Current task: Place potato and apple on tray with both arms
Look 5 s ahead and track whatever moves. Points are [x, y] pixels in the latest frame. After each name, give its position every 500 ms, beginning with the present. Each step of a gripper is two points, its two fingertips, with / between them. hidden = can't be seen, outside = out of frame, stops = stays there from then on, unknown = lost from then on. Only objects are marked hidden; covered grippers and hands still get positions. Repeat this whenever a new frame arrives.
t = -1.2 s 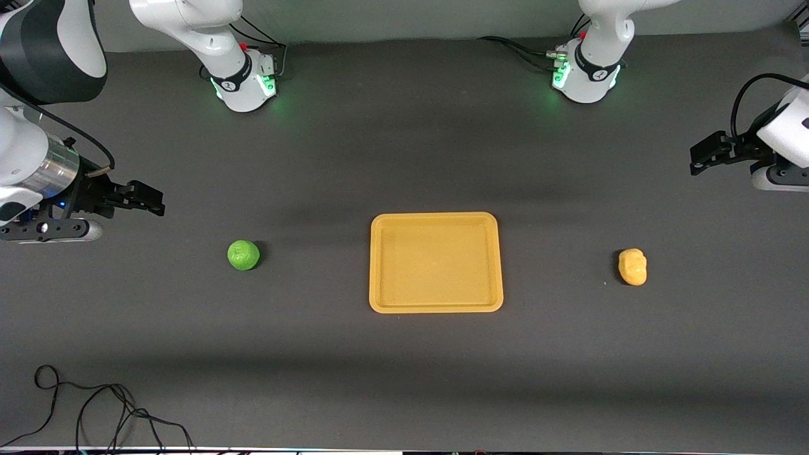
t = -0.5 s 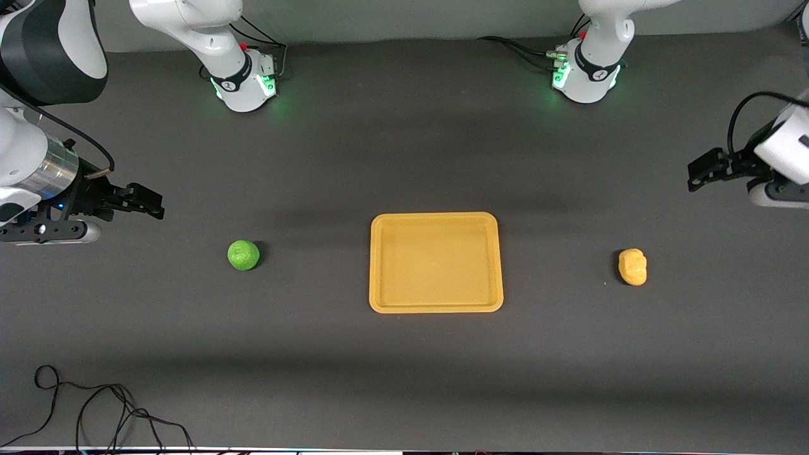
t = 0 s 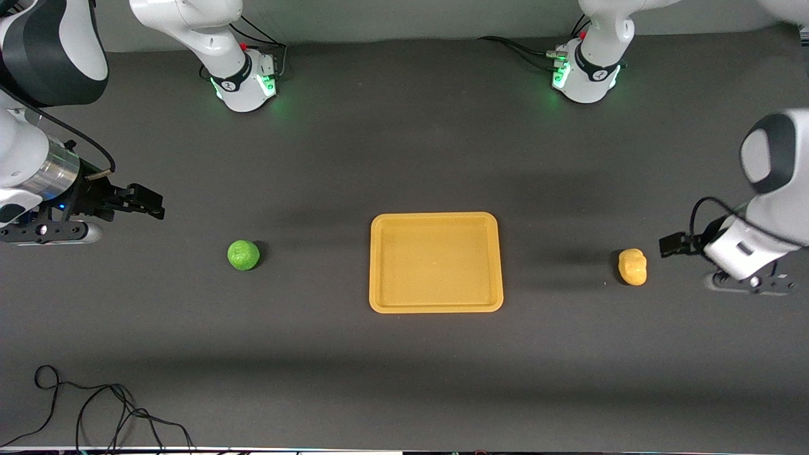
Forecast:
green apple: [243, 255] [243, 255] [243, 255] [243, 256] [242, 256] [224, 252] [208, 249] [226, 248] [287, 247] [370, 252] [402, 254]
yellow potato: [632, 267] [632, 267] [632, 267] [632, 267] [627, 265] [589, 255] [522, 243] hidden hidden [473, 255] [473, 255]
robot's left gripper: [664, 255]/[709, 257] [639, 277]/[679, 280] [622, 274]/[658, 277] [615, 271]/[649, 274] [620, 276]/[641, 277] [581, 264]/[604, 264] [473, 255]/[495, 255] [463, 260]/[483, 260] [462, 264]/[497, 265] [554, 250]/[600, 247] [670, 197]/[725, 196]
robot's right gripper: [116, 217]/[162, 215] [157, 244]/[198, 242] [211, 251]/[245, 248] [225, 255]/[257, 252] [233, 258]/[257, 256] [212, 251]/[240, 248] [193, 249]/[223, 245] [205, 251]/[235, 247] [273, 243]/[302, 243] [358, 246]/[384, 252] [390, 246]/[414, 253]

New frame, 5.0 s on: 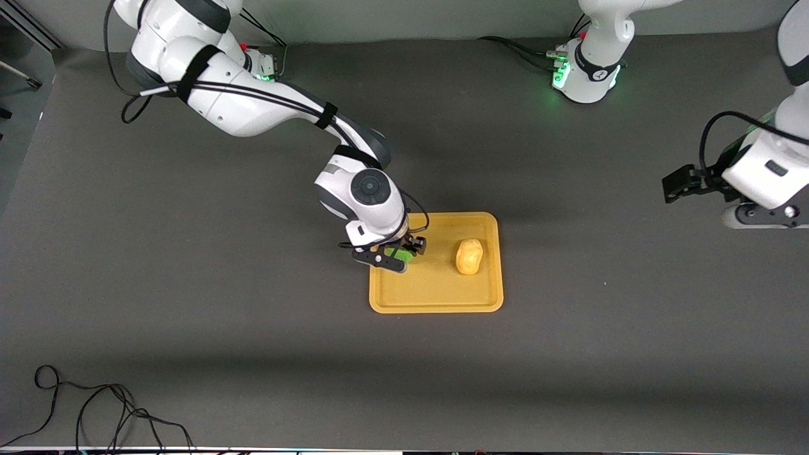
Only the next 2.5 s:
robot's right gripper: [390, 246]/[414, 253] [395, 255]/[418, 263] [384, 254]/[415, 265] [317, 251]/[356, 260] [187, 267]/[230, 267] [120, 231]/[165, 228]

